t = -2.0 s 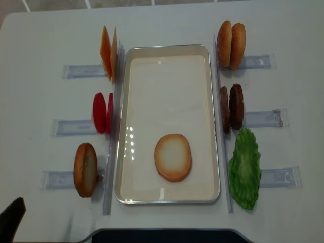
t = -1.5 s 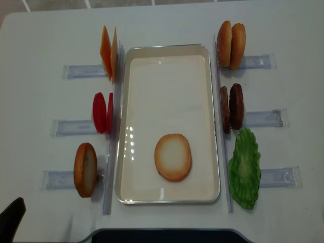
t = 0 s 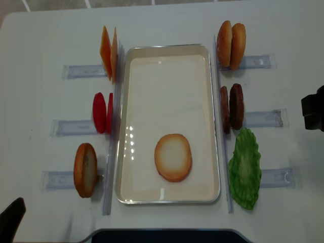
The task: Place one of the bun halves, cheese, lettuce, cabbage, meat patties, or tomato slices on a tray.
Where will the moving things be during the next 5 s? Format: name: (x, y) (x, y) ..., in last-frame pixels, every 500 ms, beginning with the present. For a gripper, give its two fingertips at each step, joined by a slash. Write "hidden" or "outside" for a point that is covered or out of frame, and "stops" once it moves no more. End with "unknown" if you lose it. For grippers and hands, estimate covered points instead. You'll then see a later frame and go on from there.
green lettuce leaf: (248, 165) (248, 165) (248, 165) (248, 165) (248, 165) (247, 164) (246, 161) (226, 133) (201, 129) (175, 123) (158, 123)
right gripper: (309, 129)/(323, 129) (279, 146)/(301, 146) (242, 147)/(261, 158) (231, 141)/(250, 152) (228, 142)/(246, 154) (237, 147)/(250, 156) (243, 147)/(253, 155) (226, 117)/(236, 125) (201, 113)/(212, 120) (176, 109)/(186, 116) (158, 111)/(166, 118)

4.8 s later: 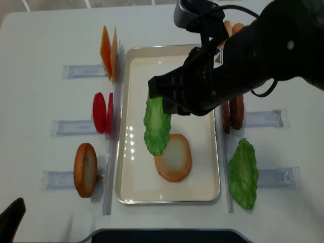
green lettuce leaf: (157, 119) (159, 132) (155, 144) (155, 148) (160, 148) (163, 148) (166, 148) (166, 148) (167, 148) (169, 149) (172, 150)
right gripper: (159, 106)/(168, 112) (156, 122)/(163, 129) (153, 132)/(160, 139) (153, 136)/(160, 143) (157, 136)/(165, 143) (162, 137)/(171, 143) (167, 137)/(176, 143) (167, 137)/(177, 144) (167, 137)/(177, 144) (169, 137)/(179, 144) (172, 136)/(193, 138)

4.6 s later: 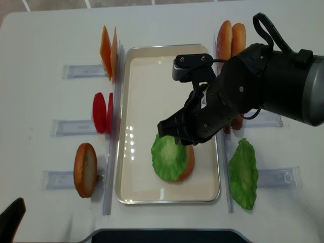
green lettuce leaf: (170, 149) (172, 151) (174, 152) stops
right gripper: (169, 137)/(179, 144) (173, 136)/(195, 137) (176, 135)/(210, 131) (183, 121)/(228, 107) (192, 89)/(241, 75) (221, 51)/(267, 41) (264, 18)/(301, 15) outside outside outside outside

